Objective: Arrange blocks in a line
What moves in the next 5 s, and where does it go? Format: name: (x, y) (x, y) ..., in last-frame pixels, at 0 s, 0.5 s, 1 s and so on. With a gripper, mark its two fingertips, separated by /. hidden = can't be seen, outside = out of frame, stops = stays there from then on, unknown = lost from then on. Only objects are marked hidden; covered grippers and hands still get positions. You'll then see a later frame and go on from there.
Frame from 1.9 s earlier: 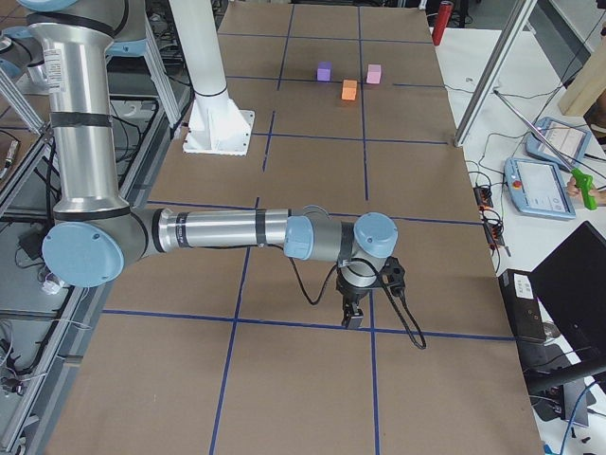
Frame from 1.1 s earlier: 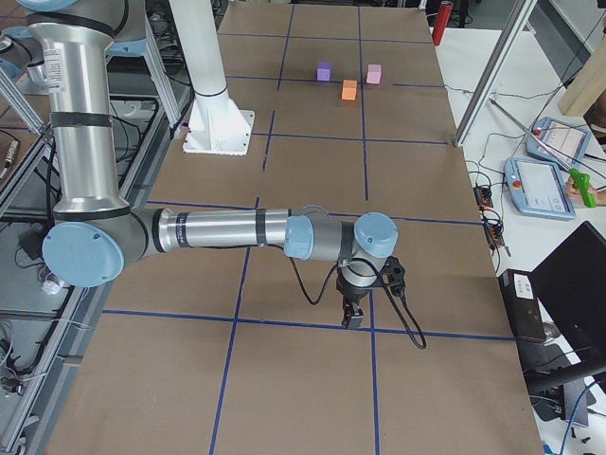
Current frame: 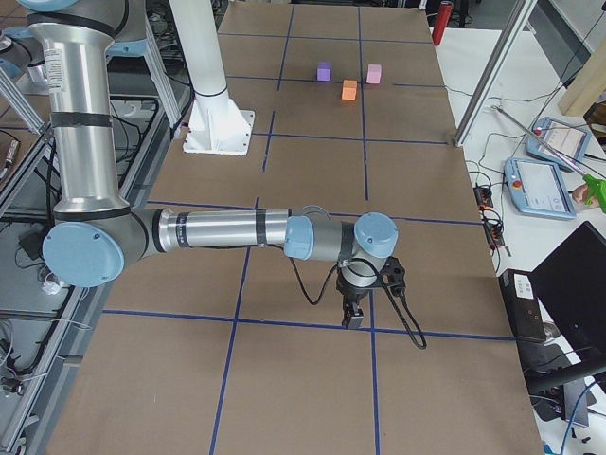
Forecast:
robot's left gripper: outside/(346, 0) (343, 28)/(342, 33) (334, 49)/(333, 55) (337, 58)/(336, 67) (341, 67)/(340, 76) (341, 75)/(341, 84) (341, 81)/(342, 91) (343, 83)/(344, 94) (345, 86)/(345, 96) stops

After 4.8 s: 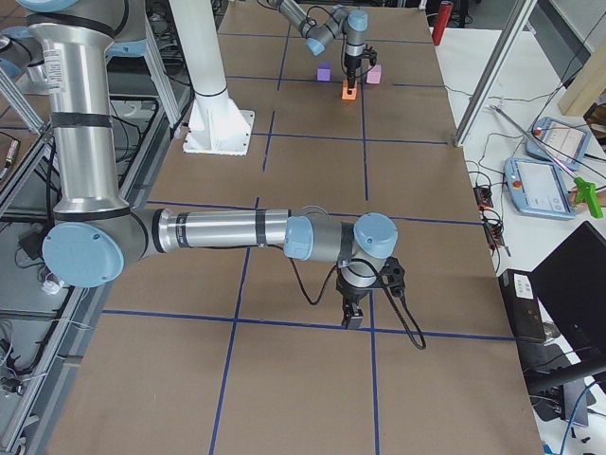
orange block: (349, 90) (352, 85) (355, 81) (356, 69) (357, 56) (359, 43) (360, 43) (361, 48) (354, 58) (350, 65) (348, 69)
robot's left gripper: (345, 88)/(346, 97) (345, 90)/(346, 97) (350, 83)/(351, 89) (351, 60)/(352, 67) (351, 49)/(351, 55) (355, 41)/(355, 47) (355, 42)/(355, 48) (357, 48)/(357, 54) (349, 60)/(350, 65) (345, 67)/(345, 73) (344, 70)/(345, 76)

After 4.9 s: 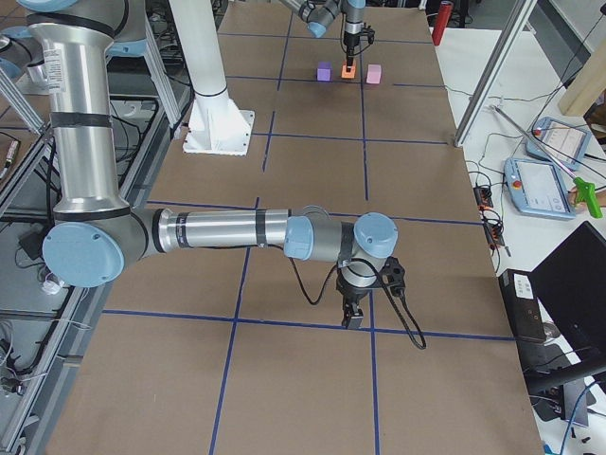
robot's left gripper: (344, 70)/(344, 76) (345, 71)/(345, 76) (344, 71)/(345, 77) (343, 73)/(343, 78) (342, 74)/(343, 79) (343, 70)/(343, 79) (343, 69)/(343, 77) (344, 60)/(344, 68) (354, 41)/(353, 50) (360, 10)/(356, 19) outside/(345, 6)

